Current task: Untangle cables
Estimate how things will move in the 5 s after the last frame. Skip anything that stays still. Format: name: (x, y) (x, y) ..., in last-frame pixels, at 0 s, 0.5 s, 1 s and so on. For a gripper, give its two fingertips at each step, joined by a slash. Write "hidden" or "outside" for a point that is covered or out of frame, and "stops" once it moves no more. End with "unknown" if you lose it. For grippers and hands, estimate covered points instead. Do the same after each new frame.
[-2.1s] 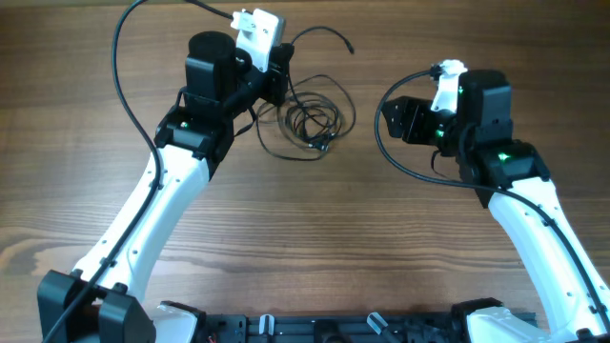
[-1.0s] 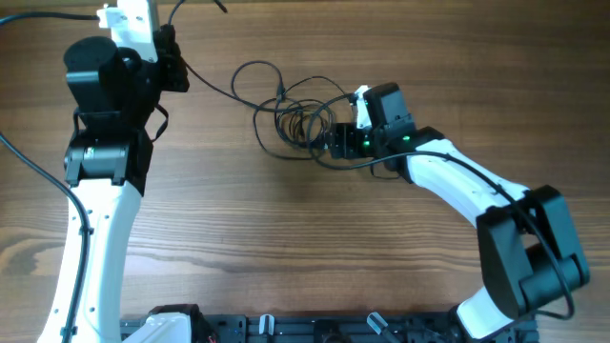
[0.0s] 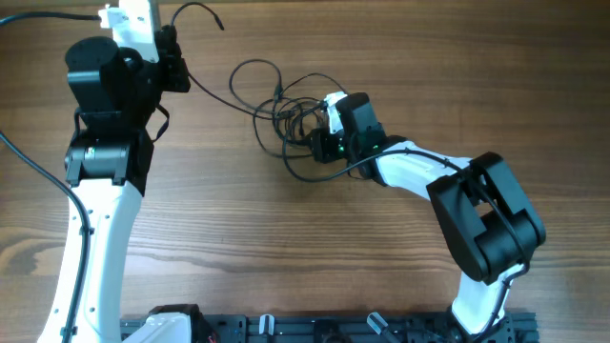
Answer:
long black USB cable: (265, 95) (287, 95) (309, 95) (323, 90) (325, 80) (326, 81) (326, 82) (330, 81) (360, 88) (415, 78) (467, 93)
thick black cable: (298, 125) (301, 113) (303, 102) (307, 93) (310, 90) (309, 93) (307, 95) (284, 86) (255, 81) (217, 66) (172, 80)
short thin black USB cable: (302, 117) (309, 112) (317, 106) (322, 100) (325, 95) (326, 95) (326, 95) (330, 95) (355, 95) (412, 86) (472, 122)
robot's left gripper: (173, 29)/(173, 30) (167, 29)/(180, 31) (180, 31)/(202, 36) (213, 42)/(241, 55) (288, 58)/(308, 80) (308, 66)/(324, 84) (318, 71)/(319, 71) (279, 55)/(279, 55) (195, 30)/(195, 30) (130, 29)/(130, 29) (91, 34)/(91, 34)
robot's right gripper: (308, 140)/(327, 135) (319, 138)/(319, 138) (350, 88)/(350, 88) (342, 19)/(343, 18) (337, 30)/(337, 29) (331, 34)/(332, 34) (331, 35)/(331, 35) (354, 52)/(354, 52) (458, 52)/(459, 52) (523, 63)/(523, 63) (586, 84)/(587, 84)

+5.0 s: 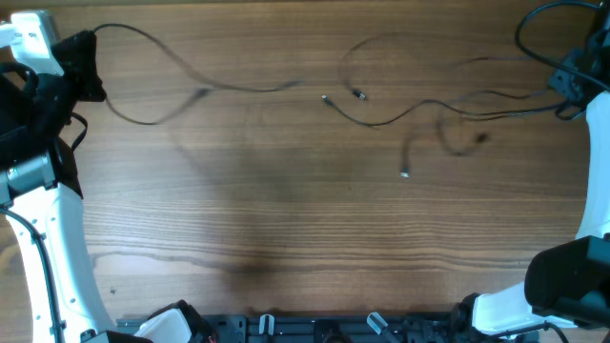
long black USB cable: (467, 93) (422, 98) (358, 97) (334, 95) (358, 115) stops
thick black cable: (172, 80) (186, 78) (205, 78) (246, 82) (262, 91) (287, 107) (304, 142) (326, 145) stops
short thin black USB cable: (472, 122) (448, 120) (398, 114) (362, 111) (353, 106) stops
robot's left gripper: (91, 34)/(91, 34) (118, 33)/(118, 33) (196, 33)/(196, 33) (249, 43)/(250, 43) (275, 52)/(275, 52) (315, 66)/(315, 67) (309, 57)/(320, 68) (231, 33)/(250, 40) (228, 35)/(248, 42) (239, 38)/(257, 46) (241, 39)/(260, 47)
robot's right gripper: (586, 84)/(587, 84) (499, 66)/(499, 66) (375, 69)/(375, 69) (365, 74)/(365, 74) (375, 73)/(403, 71) (390, 74)/(431, 76) (388, 77)/(430, 78) (369, 99)/(417, 106) (344, 125)/(386, 143) (343, 142)/(372, 173) (338, 138)/(365, 169)

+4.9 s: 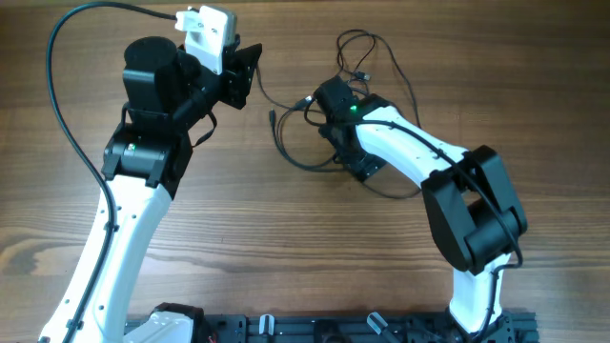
thick black cable: (326, 145) (326, 145) (326, 145) (325, 145) (325, 136) (360, 111) (455, 98) (520, 92) (549, 77) (585, 70) (602, 85)
robot's left gripper: (241, 39)/(260, 47) (241, 37)/(260, 46) (240, 36)/(260, 46) (239, 36)/(261, 46) (237, 35)/(260, 46) (236, 35)/(259, 46) (236, 35)/(259, 47) (232, 35)/(263, 50) (233, 36)/(263, 51) (235, 42)/(262, 54) (252, 42)/(277, 54)
robot's right gripper: (337, 137)/(364, 169) (342, 137)/(368, 169) (350, 141)/(377, 172) (361, 151)/(362, 152) (361, 130)/(361, 130) (370, 97)/(371, 97) (475, 61)/(476, 61) (561, 64)/(562, 64) (608, 35)/(608, 35) outside outside

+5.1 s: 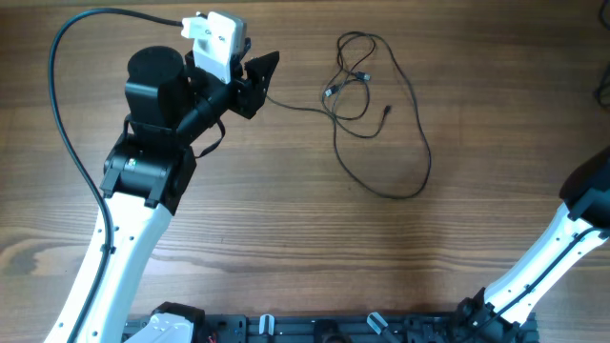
robot's left gripper: (252, 42)/(277, 54) (252, 42)/(277, 54) (248, 47)/(278, 61) (193, 36)/(234, 53) (131, 35)/(183, 46) (155, 51)/(200, 61) (163, 55)/(207, 64) (167, 57)/(210, 66) (176, 60)/(217, 71) stops
robot's right gripper: outside outside outside outside (476, 37)/(530, 57) (373, 37)/(429, 41) (329, 55)/(376, 54) (330, 69)/(372, 74) (341, 69)/(375, 80) (344, 75)/(364, 83) (347, 87)/(348, 88)

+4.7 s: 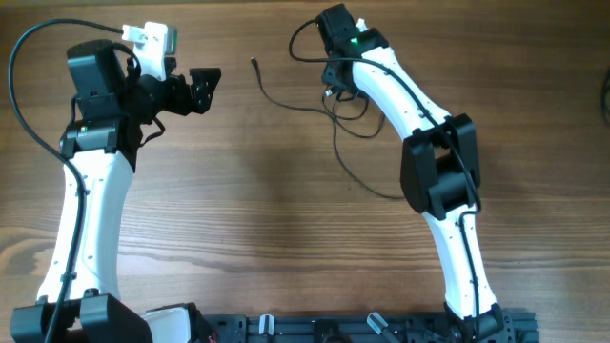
short thin black USB cable: (352, 105) (352, 108) (349, 108) (347, 108) (345, 108) (348, 108) (350, 108) (362, 101) (414, 109) (488, 131) (563, 153)
robot's left gripper: (178, 62)/(219, 73) (178, 62)/(219, 73) (178, 64)/(220, 74) (178, 65)/(220, 75) (178, 65)/(220, 75) (178, 65)/(220, 75) (178, 65)/(221, 75) (181, 66)/(222, 77) (191, 71)/(229, 83) (200, 71)/(237, 87) (226, 72)/(260, 93)
robot's right gripper: (341, 78)/(358, 85) (336, 93)/(336, 93) (349, 51)/(349, 52) (365, 48)/(366, 48) (339, 69)/(343, 69) (323, 86)/(340, 90) (335, 96)/(336, 96) (354, 58)/(354, 58) (421, 45)/(421, 45) (551, 50)/(552, 50) outside

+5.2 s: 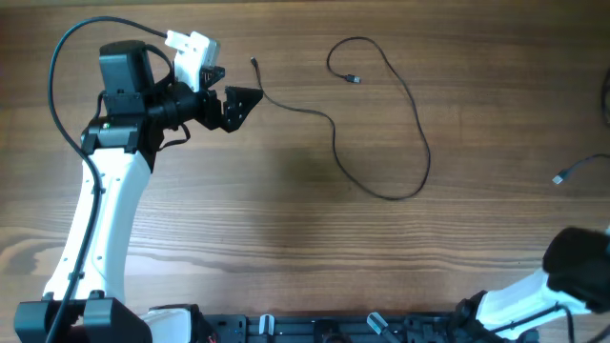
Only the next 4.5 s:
short thin black USB cable: (593, 162) (596, 162) (600, 163) (603, 170) (604, 171) (604, 173) hidden hidden hidden (604, 173)
robot's left gripper: (227, 72)/(261, 94) (223, 70)/(259, 91) (220, 68)/(256, 84) (218, 66)/(255, 82) (217, 66)/(255, 82) (204, 63)/(247, 78) (166, 57)/(217, 64) (157, 67)/(208, 67) (160, 73)/(209, 71) (176, 79)/(225, 90)
robot's right gripper: outside outside outside outside outside outside (504, 41)/(559, 68) (437, 58)/(495, 63) (410, 58)/(460, 56) (397, 70)/(442, 67)

